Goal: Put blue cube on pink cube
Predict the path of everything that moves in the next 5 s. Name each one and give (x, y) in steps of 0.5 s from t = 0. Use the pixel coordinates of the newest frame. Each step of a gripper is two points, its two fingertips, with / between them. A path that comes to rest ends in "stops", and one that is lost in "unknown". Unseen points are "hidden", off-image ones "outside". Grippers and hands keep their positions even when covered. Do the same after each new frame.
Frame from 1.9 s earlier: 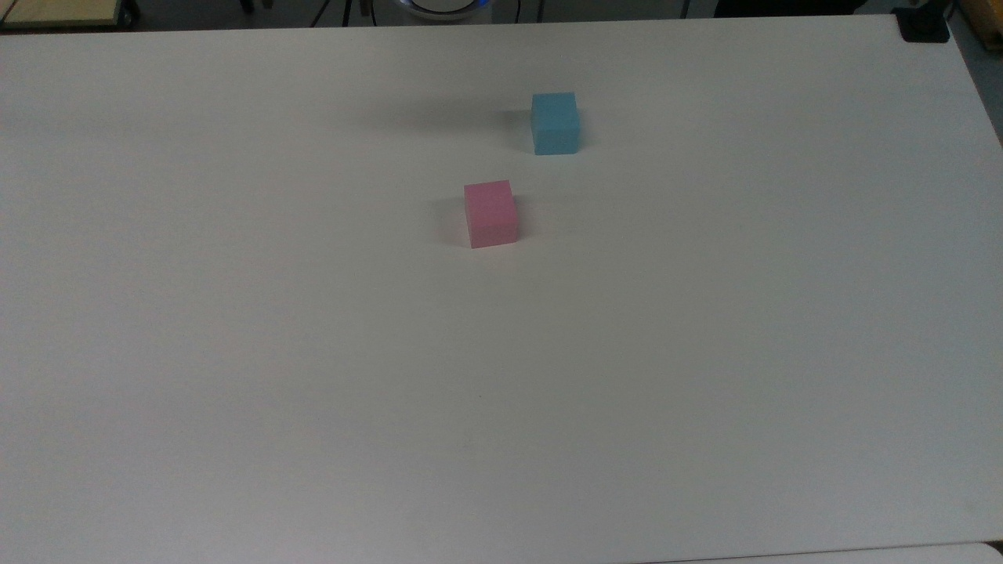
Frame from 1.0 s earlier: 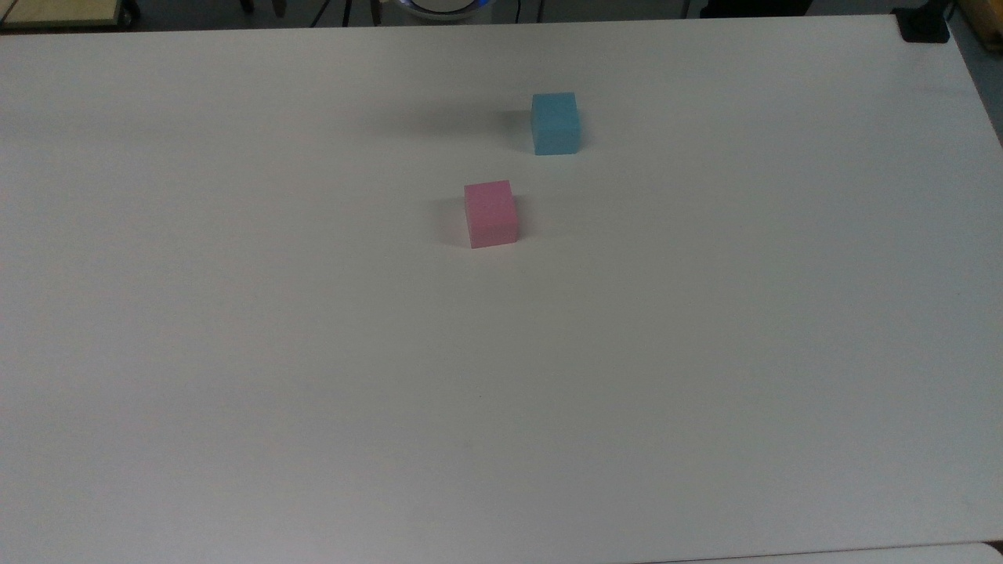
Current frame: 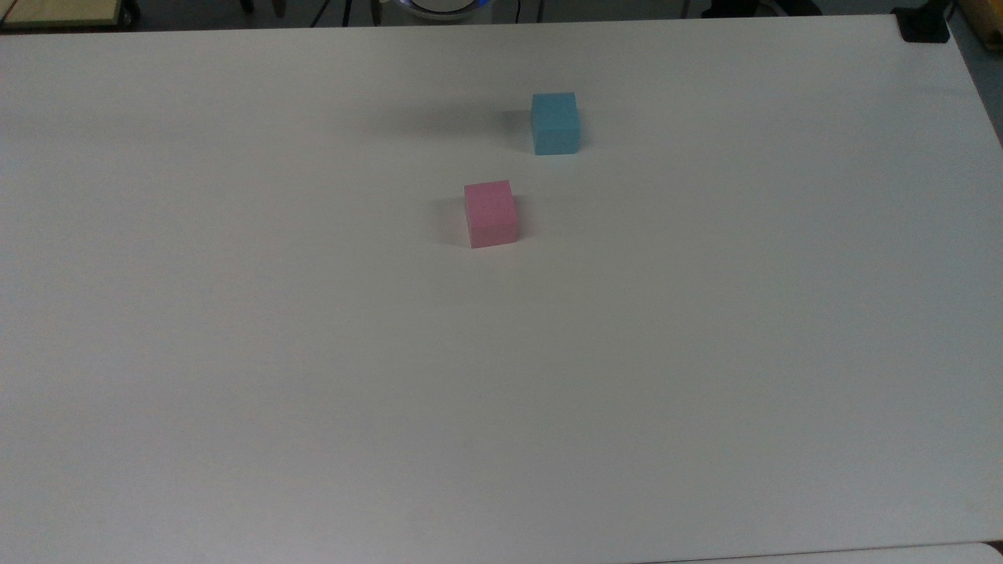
robot gripper: (282, 17)/(378, 25) (282, 17)/(378, 25) (282, 17)/(378, 25) (282, 17)/(378, 25) (282, 17)/(378, 25) (287, 13)/(383, 21) (400, 15)/(494, 16) (511, 21)/(597, 20) (546, 63)/(622, 57) (546, 84)/(617, 80) (536, 103)/(604, 102)

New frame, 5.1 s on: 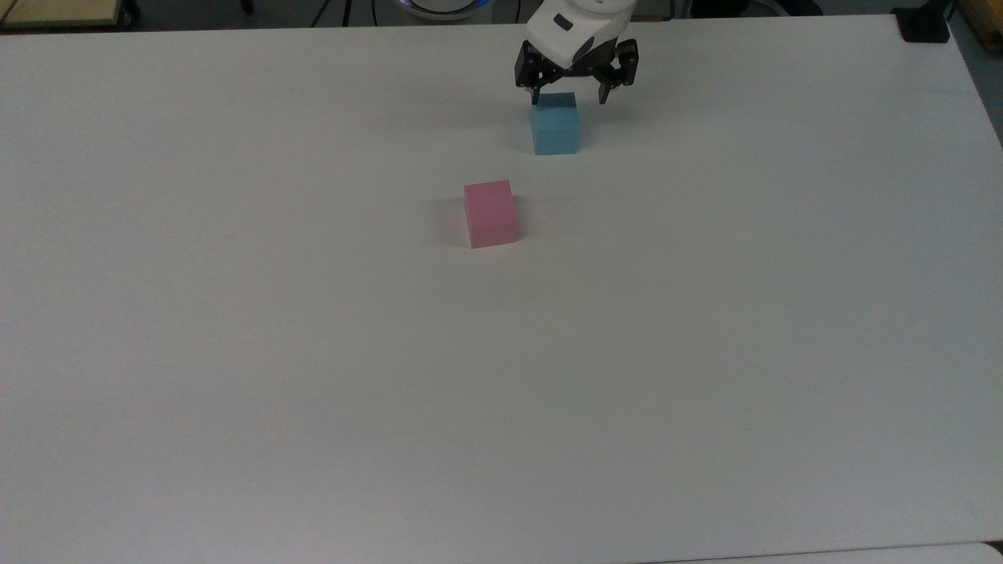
blue cube: (555, 124) (555, 124) (554, 123) (520, 92) (480, 84) (478, 119) (487, 162) (496, 177) (491, 187) stops
robot gripper: (534, 105)/(602, 105) (524, 126)/(589, 127) (530, 131)/(578, 128) (494, 97)/(546, 98) (453, 93)/(508, 89) (450, 129)/(506, 125) (459, 170)/(513, 167) (468, 186)/(521, 183) (462, 194)/(518, 191) (450, 194)/(522, 193) (438, 179)/(517, 188)

